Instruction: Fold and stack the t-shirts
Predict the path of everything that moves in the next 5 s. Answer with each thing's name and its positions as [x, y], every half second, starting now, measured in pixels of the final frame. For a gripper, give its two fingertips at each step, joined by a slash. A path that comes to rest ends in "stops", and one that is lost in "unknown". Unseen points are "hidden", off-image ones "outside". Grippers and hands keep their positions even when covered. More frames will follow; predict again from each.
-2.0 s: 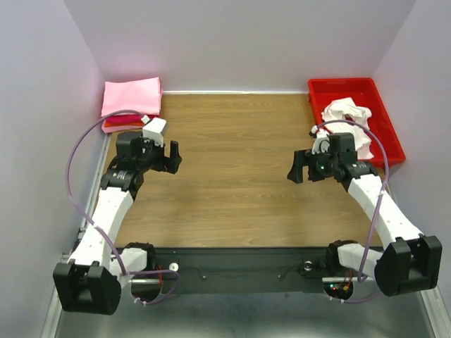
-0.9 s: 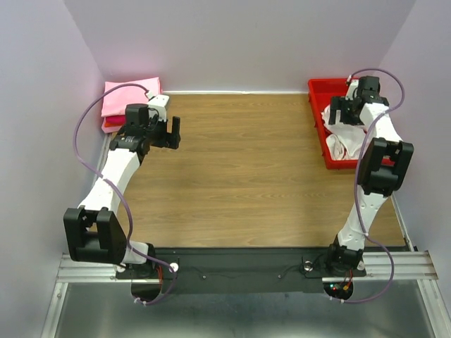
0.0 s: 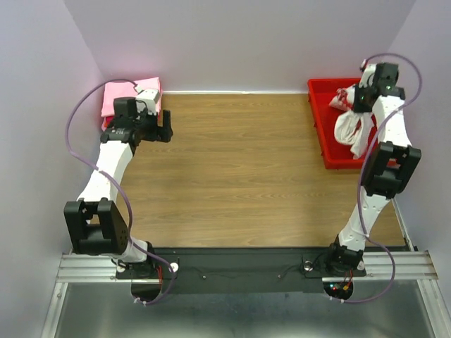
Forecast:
white t-shirt with red print: [353, 120] [330, 94] [259, 165] [258, 164] [257, 164] [237, 163] [232, 163] [240, 162] [227, 163] [221, 165] [216, 164]
robot's left gripper: [150, 129]/[172, 132] [146, 116]/[167, 122] [165, 130]/[182, 143] [233, 183]/[236, 203] [246, 199]/[247, 207] [196, 174]/[196, 174] [190, 166]/[190, 166] [201, 183]/[203, 188] [165, 175]/[165, 175] [167, 137]/[172, 141] [174, 184]/[175, 184]
robot's right gripper: [354, 110]/[355, 109] [329, 73]/[330, 73] [253, 153]/[268, 145] [280, 169]/[297, 165] [286, 169]/[294, 167] [286, 170]/[286, 170] [275, 168]/[275, 168] [309, 129]/[309, 129] [295, 150]/[295, 150] [225, 187]/[228, 186] [248, 143]/[261, 139]

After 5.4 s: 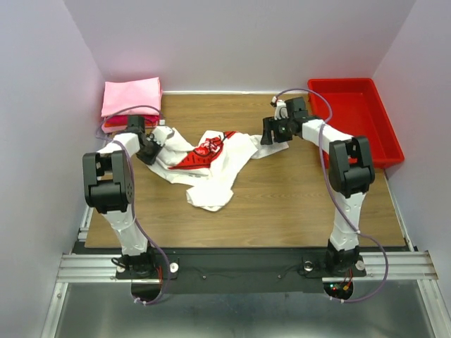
robot's left gripper: [154, 162]/[154, 162] [156, 152]/[159, 156] [198, 203]/[200, 211] [210, 205]/[212, 212] [215, 196]/[215, 196] [180, 169]/[183, 172] [172, 171]/[176, 174] [171, 170]/[176, 174] [170, 171]/[174, 174] [173, 162]/[178, 166] [204, 159]/[211, 166]
robot's right gripper: [261, 143]/[273, 140] [269, 161]/[276, 159] [280, 173]/[290, 170] [285, 178]/[296, 173] [279, 181]/[288, 176] [227, 195]/[231, 186] [211, 197]/[216, 184] [202, 207]/[206, 194] [204, 194]/[204, 193] [229, 149]/[230, 148] [231, 159]/[232, 159]

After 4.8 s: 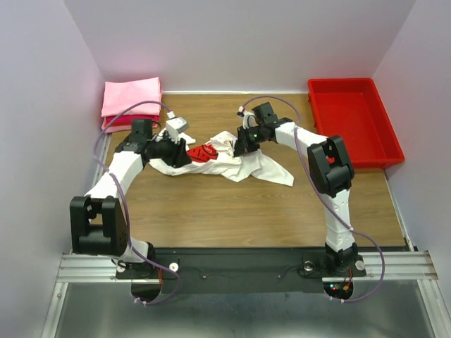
white t-shirt with red print: [211, 156] [212, 157] [212, 159] [210, 163] [209, 166] stops
robot's left gripper: [187, 156]/[192, 161] [214, 165]/[217, 169] [190, 166]/[190, 166] [168, 171]/[168, 171] [158, 164]/[164, 168] [191, 150]/[197, 156] [192, 162]/[193, 163] [189, 167]/[189, 168] [187, 166]/[189, 167] [188, 161]/[194, 165] [188, 153]/[192, 157]
robot's right gripper: [234, 156]/[234, 156] [231, 159]/[233, 159] [235, 160]/[237, 160] [241, 170]/[241, 170] [241, 187]/[241, 187] [235, 163]/[243, 155] [224, 178]/[229, 165] [222, 174]/[226, 162] [222, 172]/[226, 160] [223, 167]/[227, 157] [231, 158]/[231, 158]

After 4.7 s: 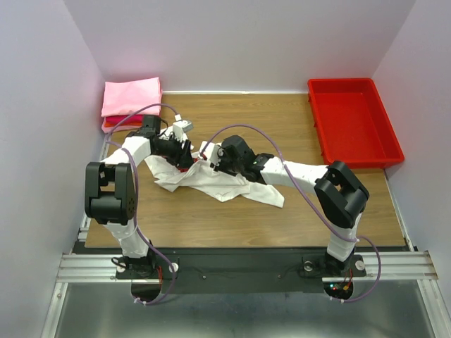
white t-shirt with red print: [209, 168] [209, 168] [209, 168] [209, 168] [209, 168] [209, 168] [209, 167] [207, 166] [206, 165] [205, 165] [195, 155]
robot's left gripper: [190, 162]/[196, 166] [185, 145]/[192, 153] [208, 147]/[209, 162] [218, 151]/[216, 163] [221, 151]/[219, 163] [222, 151]/[221, 157] [221, 155]/[221, 155] [206, 145]/[206, 145] [202, 144]/[202, 144] [201, 144]/[201, 144] [183, 128]/[183, 128]
robot's right gripper: [224, 164]/[226, 159] [234, 157]/[234, 157] [227, 161]/[227, 161] [226, 159]/[226, 159] [226, 156]/[226, 156] [226, 156]/[226, 156] [228, 157]/[230, 155] [271, 180]/[275, 173] [277, 210]/[280, 202] [277, 206]/[279, 201] [282, 189]/[282, 189]

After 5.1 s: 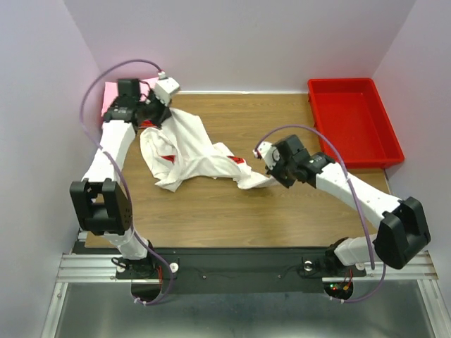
white t-shirt with red print: [193, 153] [197, 134] [216, 105] [213, 119] [212, 176] [232, 209] [227, 194] [225, 184] [231, 187] [237, 192] [240, 195]
robot's left gripper: [172, 114]/[172, 114] [125, 80]/[125, 80] [97, 48]/[97, 48] [8, 85]/[8, 85] [34, 91]/[34, 91] [134, 145]/[134, 145] [139, 131]/[139, 131] [137, 116]/[137, 116] [140, 137]/[140, 137] [163, 179]/[163, 179] [166, 193]/[166, 193]
robot's right gripper: [282, 178]/[282, 178] [308, 123]/[308, 123] [336, 64]/[336, 64] outside [422, 51]/[422, 51] [307, 130]/[307, 130] [287, 125]/[287, 125] [285, 108]/[285, 108] [292, 116]/[292, 116] [300, 129]/[300, 129] [304, 140]/[304, 140]

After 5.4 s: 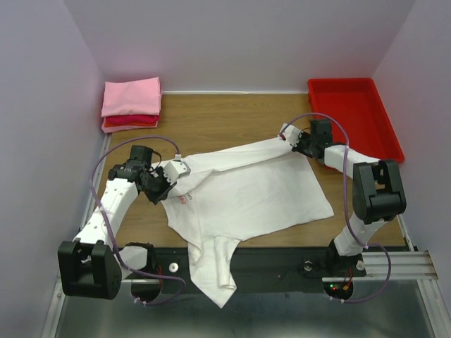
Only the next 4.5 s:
white t-shirt with red print: [242, 198] [241, 198] [241, 198] [241, 197] [242, 196] [242, 195] [242, 194] [240, 194] [237, 193] [233, 193]
robot's left gripper: [166, 197]/[166, 197] [154, 175]/[161, 183] [146, 178]/[149, 179] [149, 180]/[154, 181] [152, 180]/[152, 180] [140, 180]/[140, 180] [151, 182]/[157, 183] [155, 183]/[158, 184] [149, 182]/[149, 182] [142, 177]/[142, 177]
robot's right gripper: [304, 146]/[305, 145] [301, 141]/[308, 128] [290, 138]/[294, 133] [286, 141]/[290, 136] [287, 140]/[291, 135] [289, 137]/[293, 132] stops

